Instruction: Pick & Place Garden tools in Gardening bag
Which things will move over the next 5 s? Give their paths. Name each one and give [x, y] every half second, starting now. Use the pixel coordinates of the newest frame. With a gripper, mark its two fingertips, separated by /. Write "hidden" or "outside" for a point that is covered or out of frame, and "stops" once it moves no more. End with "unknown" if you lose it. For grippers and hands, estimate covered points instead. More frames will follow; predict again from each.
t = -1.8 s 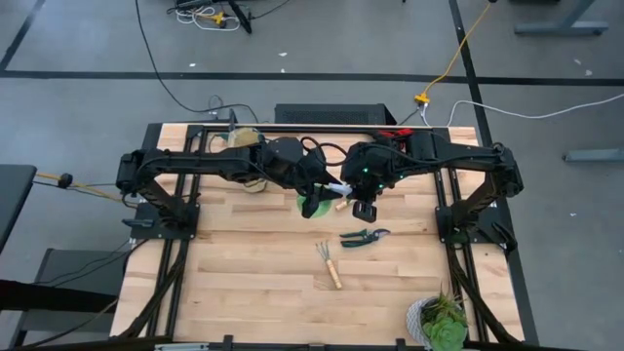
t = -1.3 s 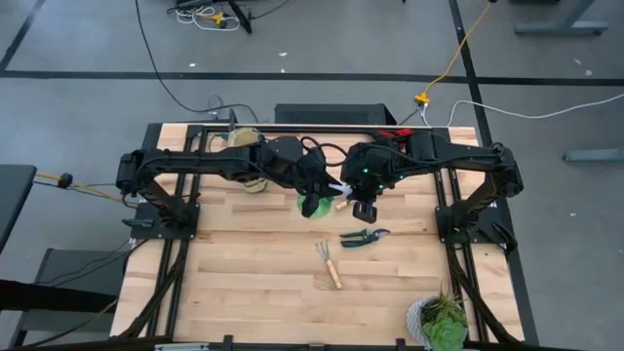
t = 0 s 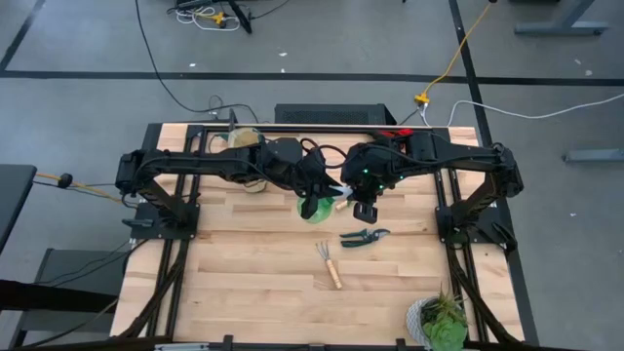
green spray bottle: [320, 202] [320, 203] [315, 202] [309, 200] [304, 199] [294, 195] [284, 188] [273, 175] [262, 159] [252, 150] [245, 152]
robot's left gripper: [341, 190]/[342, 194] [341, 190]/[341, 194] [341, 191]/[341, 195] [340, 189]/[340, 193] [325, 181]/[325, 185] [315, 175]/[315, 180] [304, 169]/[305, 173] [292, 155]/[293, 159] [276, 139]/[278, 143] [267, 128]/[270, 132] [257, 129]/[260, 133]
robot's right gripper: [349, 197]/[349, 193] [348, 198]/[349, 191] [349, 200]/[351, 188] [359, 188]/[361, 178] [356, 177]/[357, 172] [345, 180]/[345, 180] [339, 191]/[339, 190] [360, 194]/[360, 194] [376, 192]/[376, 192] stops

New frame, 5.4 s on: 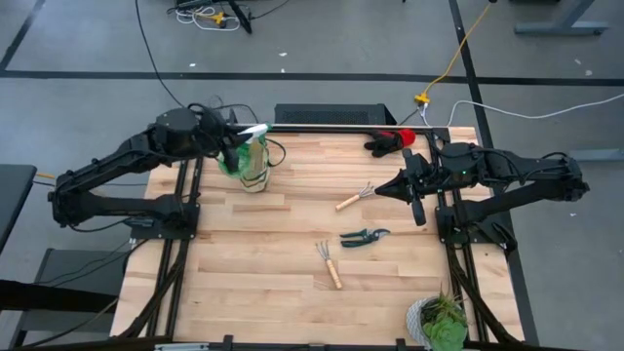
green spray bottle: [240, 154] [236, 144] [233, 131] [238, 129] [243, 131] [246, 135] [245, 136] [245, 136] [245, 137] [247, 143] [250, 149]
robot's left gripper: [250, 131]/[252, 134] [245, 121]/[248, 124] [233, 105]/[237, 106] [241, 103]/[245, 104] [244, 106]/[248, 107] [245, 107]/[249, 108] [243, 110]/[247, 111] [244, 111]/[248, 111] [243, 112]/[247, 113] [245, 114]/[248, 114] [246, 115]/[253, 116]
robot's right gripper: [375, 192]/[375, 192] [375, 183]/[375, 183] [375, 178]/[375, 178] stops

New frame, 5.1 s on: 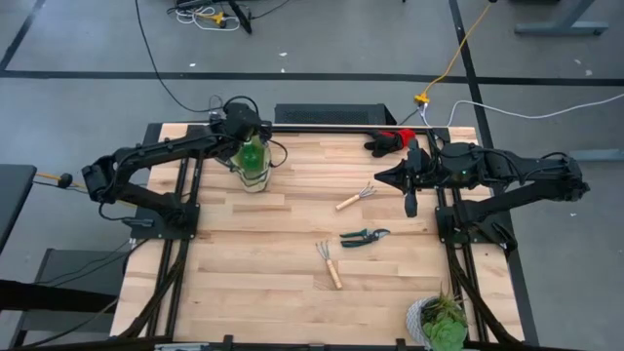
robot's left gripper: [245, 115]/[253, 116] [245, 113]/[256, 115] [269, 110]/[277, 115] [284, 122]/[291, 128] [289, 147]/[293, 153] [291, 166]/[293, 173] [290, 171]/[292, 178] [289, 182]/[291, 189] [285, 187]/[286, 194] [266, 178]/[268, 185] [261, 174]/[262, 179]

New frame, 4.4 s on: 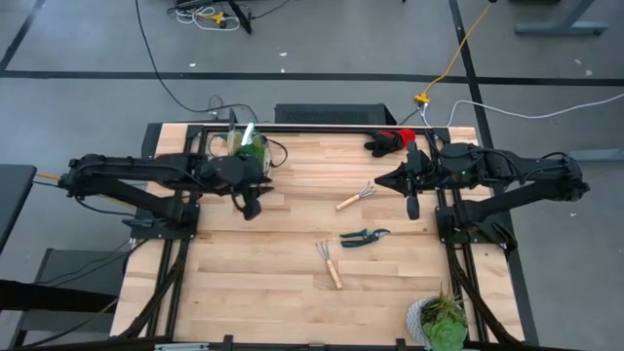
robot's left gripper: [271, 181]/[273, 188] [260, 173]/[262, 178] stops
robot's right gripper: [375, 182]/[375, 182] [375, 182]/[375, 182] [375, 182]/[375, 182] [376, 183]/[376, 183] [375, 186]/[376, 182] [364, 194]/[367, 182] [365, 197]/[365, 183] [361, 198]/[360, 184] [358, 199]/[356, 186] [357, 203]/[353, 191] [355, 205]/[350, 193]

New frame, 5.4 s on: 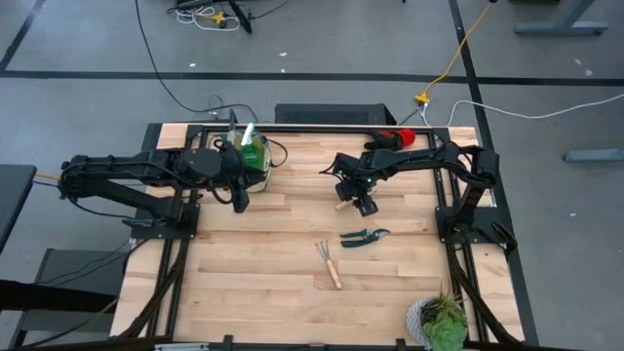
wooden-handled hand rake: [355, 198] [355, 198] [355, 198] [355, 198] [356, 198] [357, 197] [358, 197] [357, 194] [350, 189] [339, 182] [330, 175]
robot's right gripper: [353, 205]/[348, 194] [353, 203]/[349, 192] [356, 207]/[352, 196] [356, 207]/[352, 196] [356, 205]/[353, 197] [358, 206]/[355, 198] [357, 204]/[356, 200] [357, 199]/[356, 196] [354, 193]/[353, 190] [344, 190]/[344, 186] [328, 179]/[328, 175]

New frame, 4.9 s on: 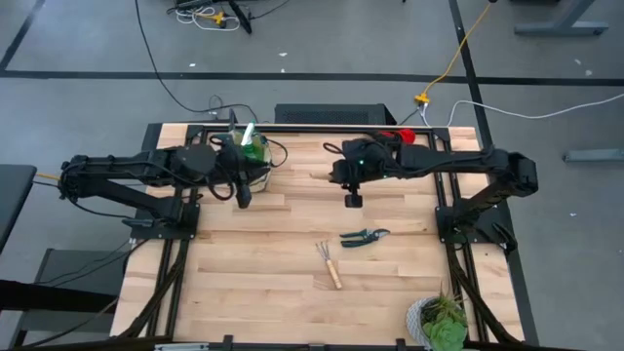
wooden-handled hand rake: [331, 177] [329, 167] stops
robot's left gripper: [268, 164]/[270, 169] [270, 162]/[271, 167] [271, 161]/[273, 165] [275, 156]/[276, 161] [276, 152]/[279, 163] [288, 148]/[292, 166] [302, 148]/[304, 168] [307, 142]/[310, 161] [319, 136]/[321, 155] [323, 138]/[325, 157] [329, 148]/[329, 168]
robot's right gripper: [330, 182]/[330, 178] [321, 173]/[321, 169] [325, 158]/[325, 154] [328, 160]/[328, 156] [327, 162]/[327, 158] stops

